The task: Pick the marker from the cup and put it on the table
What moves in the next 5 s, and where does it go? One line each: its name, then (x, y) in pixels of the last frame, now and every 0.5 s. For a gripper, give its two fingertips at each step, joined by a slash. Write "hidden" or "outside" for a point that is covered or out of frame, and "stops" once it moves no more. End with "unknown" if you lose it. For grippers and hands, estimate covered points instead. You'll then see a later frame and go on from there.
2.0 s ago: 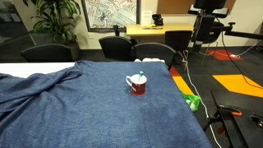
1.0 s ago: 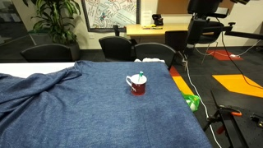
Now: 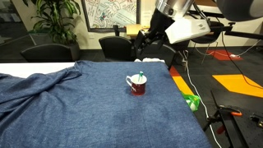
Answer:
gripper: (156, 49)/(139, 53) (152, 47)/(134, 49) (149, 54)/(131, 56) (156, 53)/(138, 52) (159, 60)/(141, 54) (156, 67)/(140, 61) (152, 72)/(137, 65) (148, 73)/(140, 69) (147, 75)/(138, 72) (145, 75)/(137, 73) (146, 77)/(138, 74)

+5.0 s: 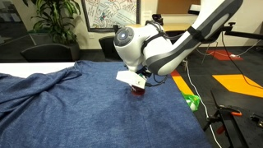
teal and white marker: (139, 81) (139, 81) (139, 82) (138, 74) (137, 64) (134, 63) (126, 65) (121, 69) (120, 78) (119, 86) (119, 86)
gripper: (146, 77)/(138, 74) (144, 77)/(139, 76) (142, 76)/(138, 75) (143, 66)/(139, 65) (143, 54)/(139, 52) (142, 54)/(139, 53) (136, 58)/(133, 56) (125, 59)/(122, 57) (121, 65)/(118, 64) (122, 70)/(114, 68) (119, 64)/(105, 59)

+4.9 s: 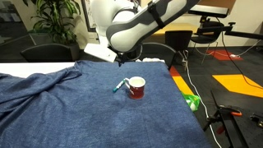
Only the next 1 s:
gripper: (120, 65)/(106, 60) (124, 53)/(110, 45) (136, 45)/(121, 36)

